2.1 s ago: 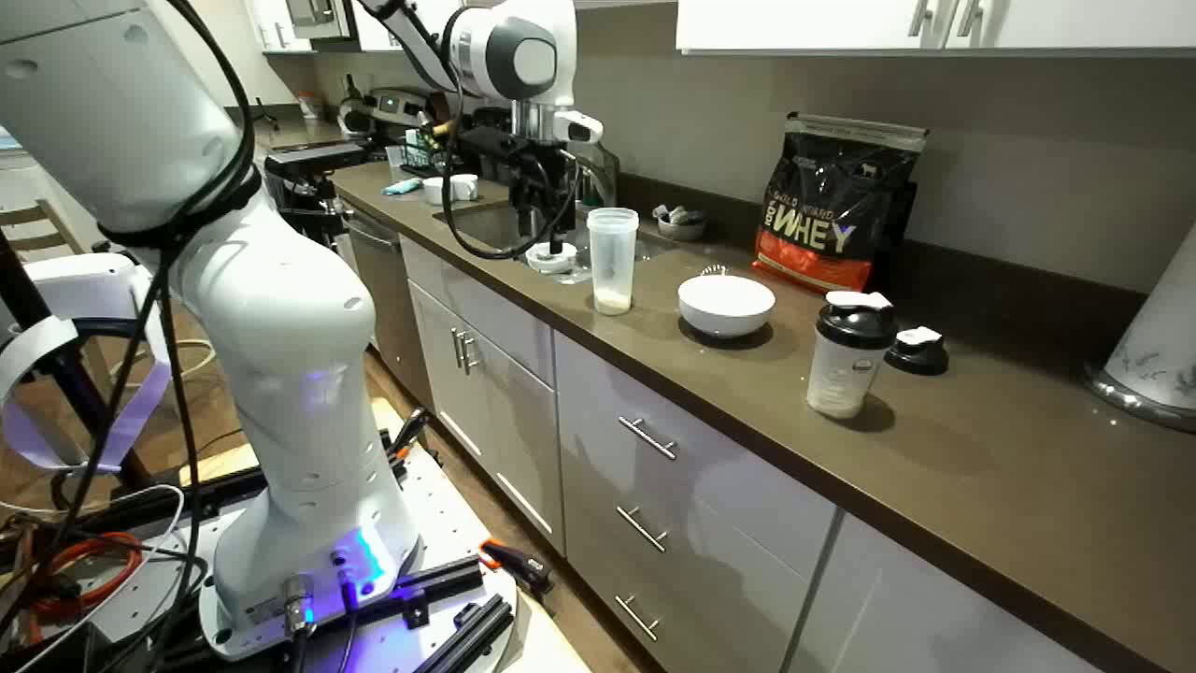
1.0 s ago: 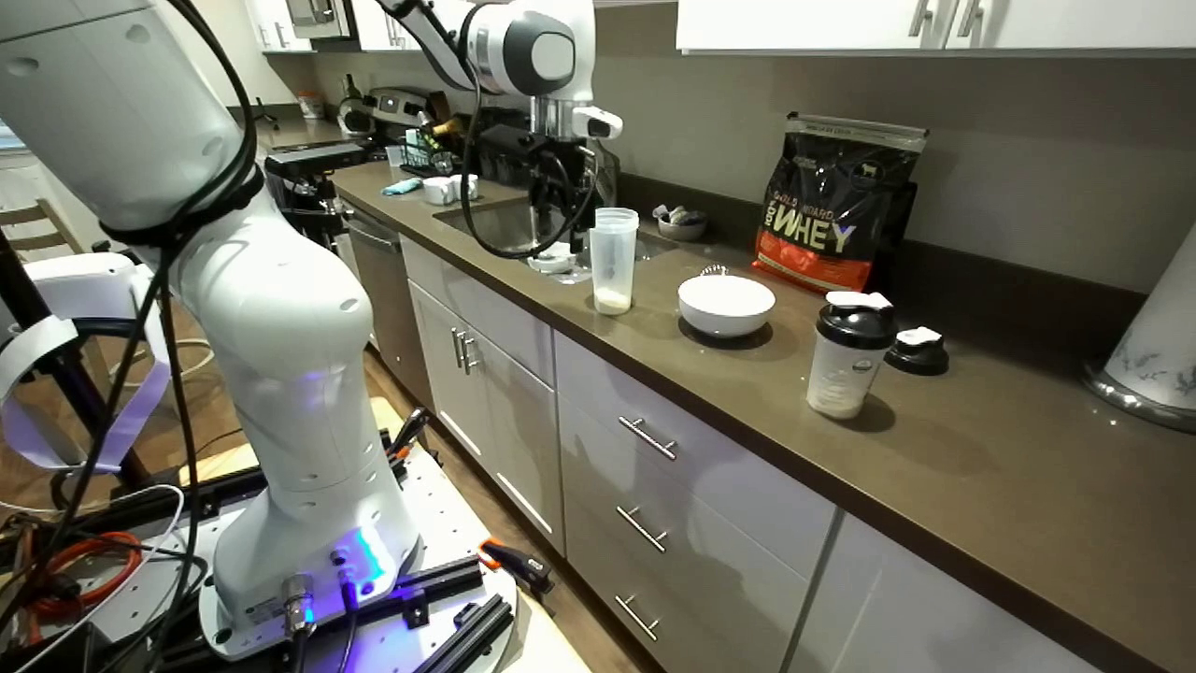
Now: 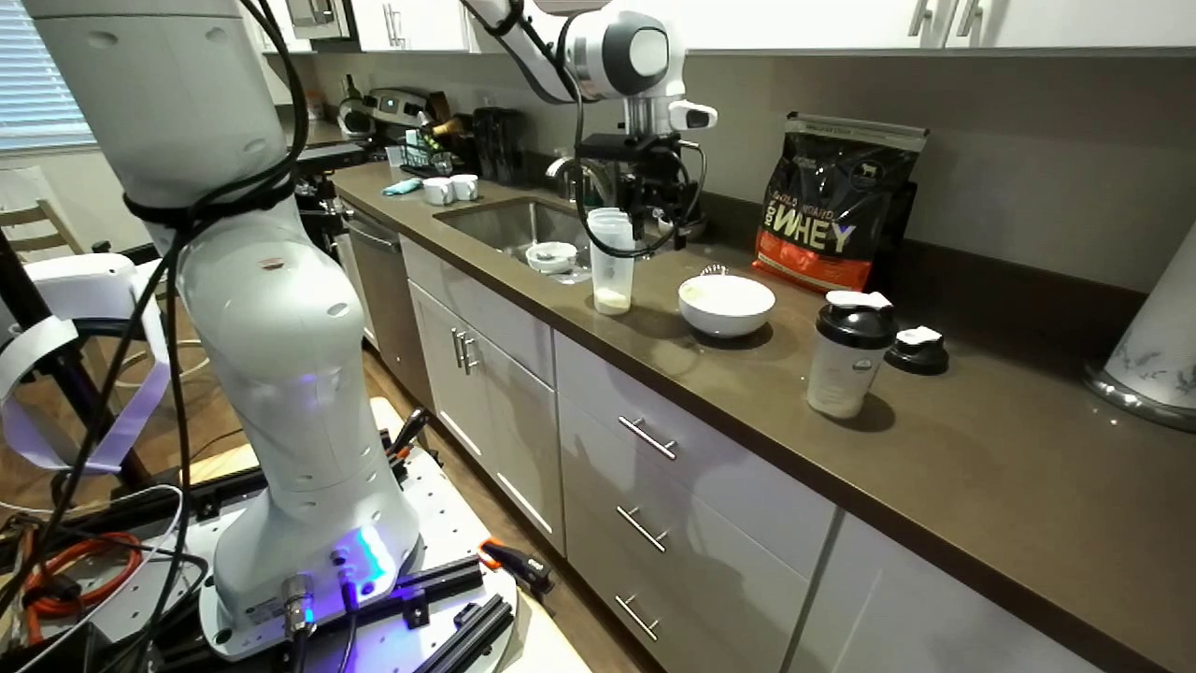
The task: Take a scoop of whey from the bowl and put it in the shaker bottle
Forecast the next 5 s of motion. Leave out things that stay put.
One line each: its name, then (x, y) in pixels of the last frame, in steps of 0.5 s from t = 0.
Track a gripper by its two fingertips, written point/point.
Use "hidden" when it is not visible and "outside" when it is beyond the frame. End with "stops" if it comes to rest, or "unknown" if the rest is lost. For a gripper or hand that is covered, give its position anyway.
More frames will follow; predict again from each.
gripper: (678, 249)/(640, 240) (702, 254)/(656, 249) (708, 254)/(662, 249) (722, 253)/(675, 250) (748, 259)/(698, 260) (765, 256)/(715, 259) (786, 258)/(735, 269) (792, 262)/(742, 273) (782, 260)/(733, 270) (766, 267)/(717, 277) (783, 273)/(733, 286)

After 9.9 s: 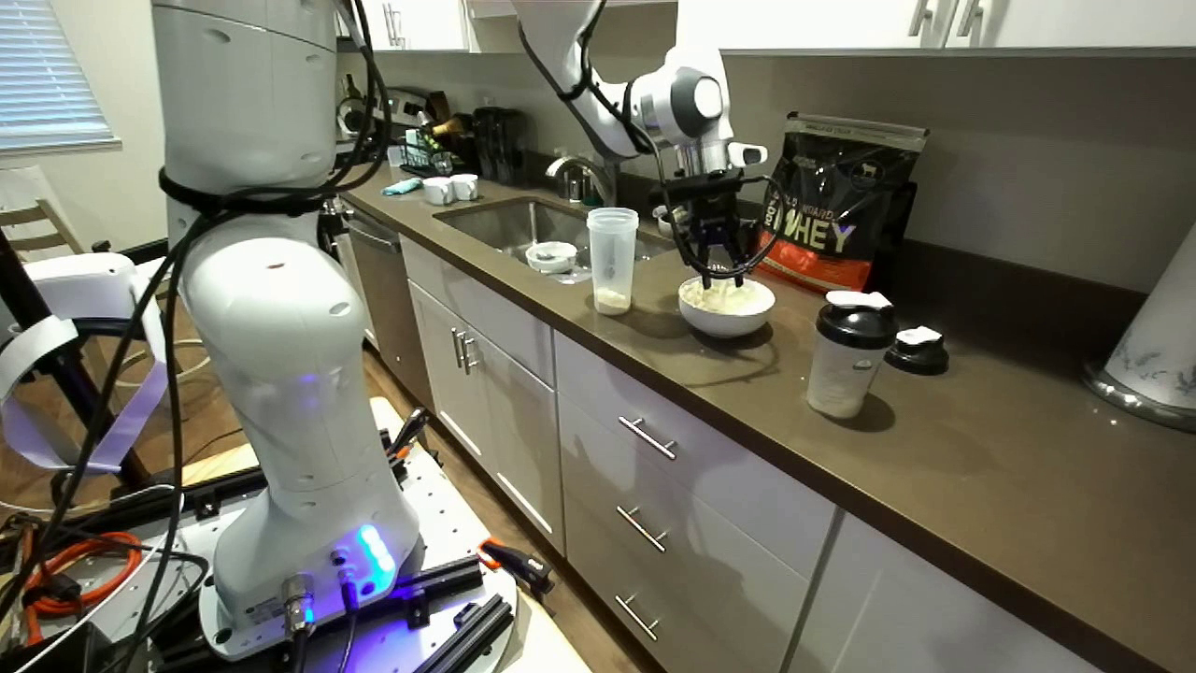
clear plastic scoop: (727, 297) (727, 297) (727, 297) (727, 298) (729, 299) (730, 299) (735, 298) (743, 292) (752, 286) (761, 284) (763, 283)
gripper: (740, 286)/(710, 288) (740, 288)/(710, 291) (738, 291)/(714, 293) (732, 294)/(720, 295) (730, 296)/(722, 297) (732, 298)/(720, 299) (731, 293)/(729, 294) (739, 283)/(736, 283) (745, 276)/(743, 277) stops

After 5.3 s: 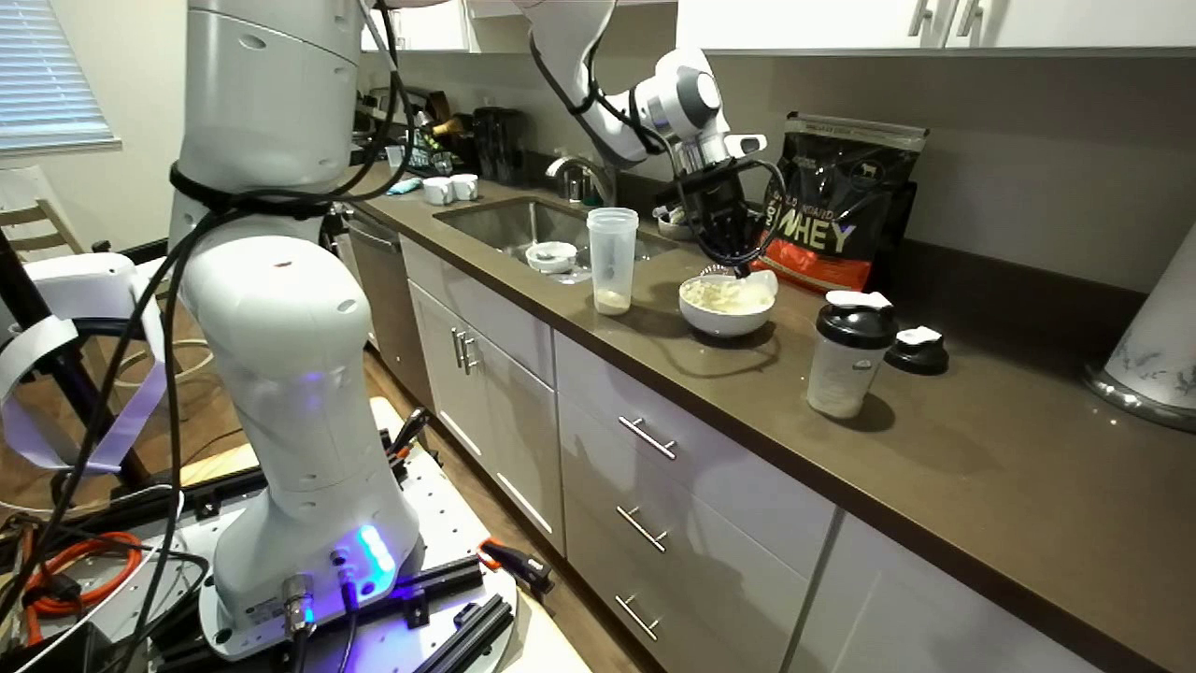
clear plastic scoop: (761, 282) (754, 281) (744, 286) (730, 291) (722, 295) (722, 299) (718, 301) (715, 301) (711, 298) stops
gripper: (746, 277)/(744, 277) (741, 275)/(739, 275) (732, 280)/(730, 280) (723, 285)/(721, 285) (712, 289)/(711, 289) (717, 294)/(715, 294) (713, 297)/(711, 297) (709, 298)/(708, 297) stops

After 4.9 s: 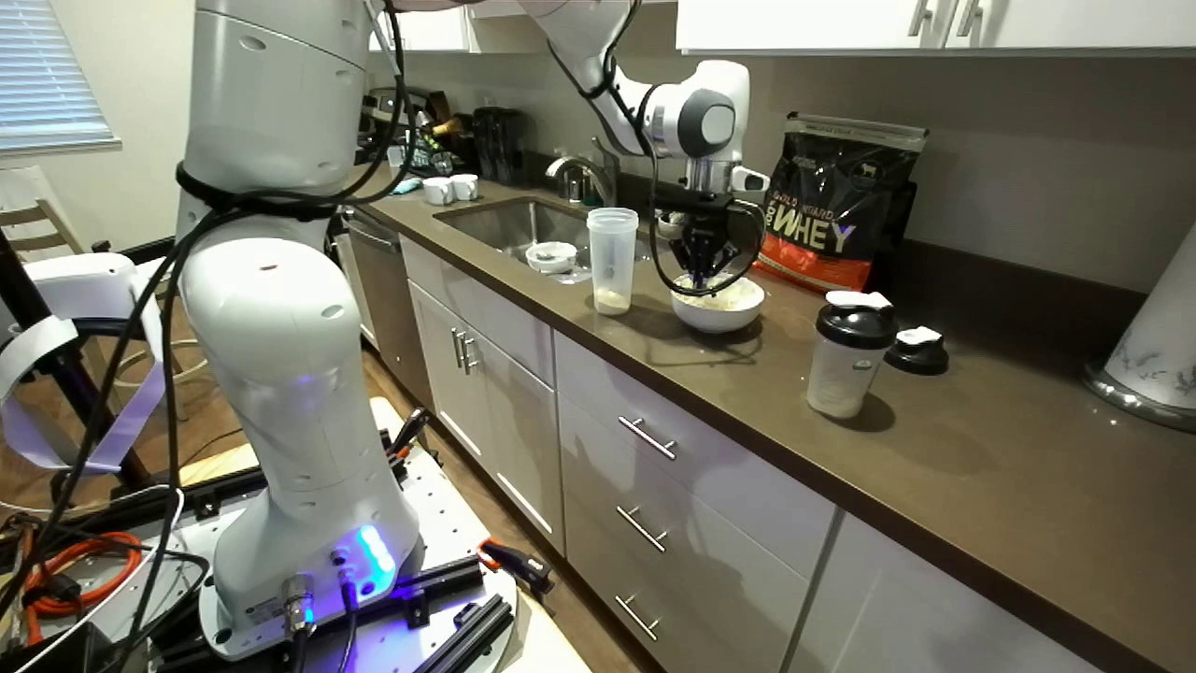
clear plastic scoop: (706, 297) (706, 297) (706, 297) (708, 295) (718, 289) (733, 283) (743, 283) (750, 286) (756, 293) (755, 298) (745, 299)
gripper: (700, 296)/(698, 295) (701, 296)/(699, 295) (702, 295)/(700, 294) (705, 293)/(703, 293) (710, 282)/(708, 282) (722, 273)/(720, 273) (737, 277)/(735, 276) (739, 278)/(737, 278) (750, 286)/(748, 287) (748, 292)/(745, 293) (739, 293)/(736, 293)

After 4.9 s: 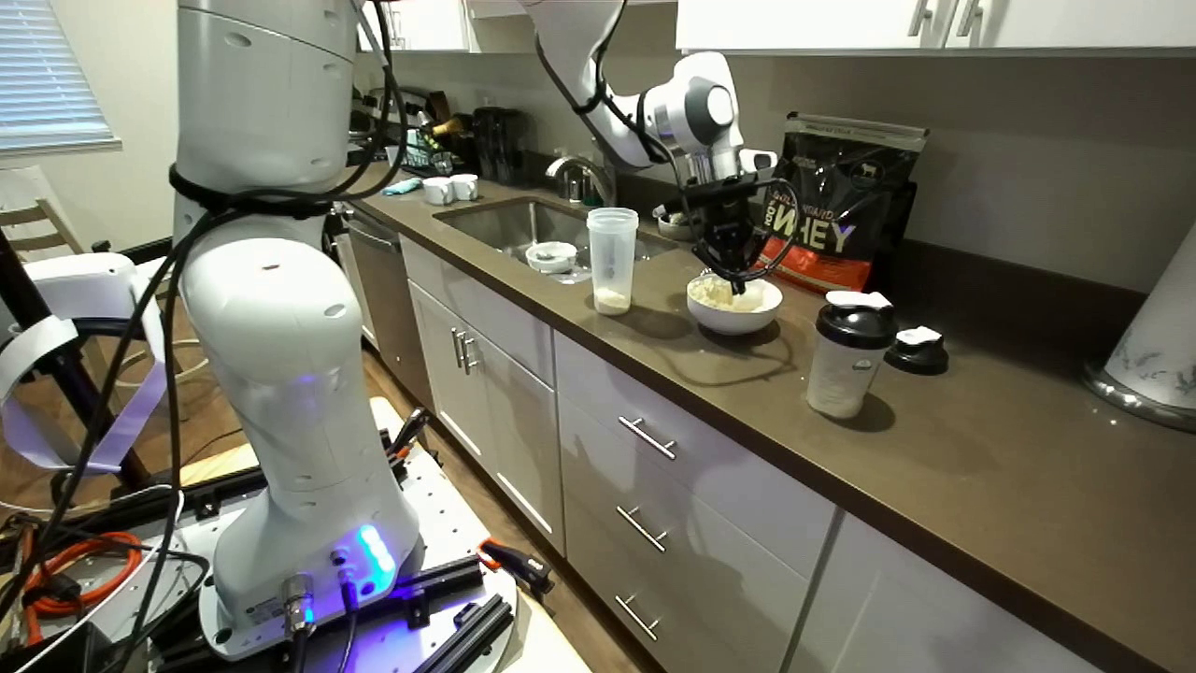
clear plastic scoop: (749, 299) (734, 299) (724, 299) (718, 299) (718, 301) (714, 299) (710, 297) (711, 298) (713, 298) stops
gripper: (742, 293)/(740, 294) (725, 293)/(723, 294) (715, 295)/(713, 295) (710, 296)/(708, 296) (714, 297)/(712, 297) (711, 297)/(709, 296) (704, 296)/(702, 296) (705, 297)/(704, 296) (712, 298)/(711, 298) (717, 288)/(715, 287) (716, 282)/(715, 281)

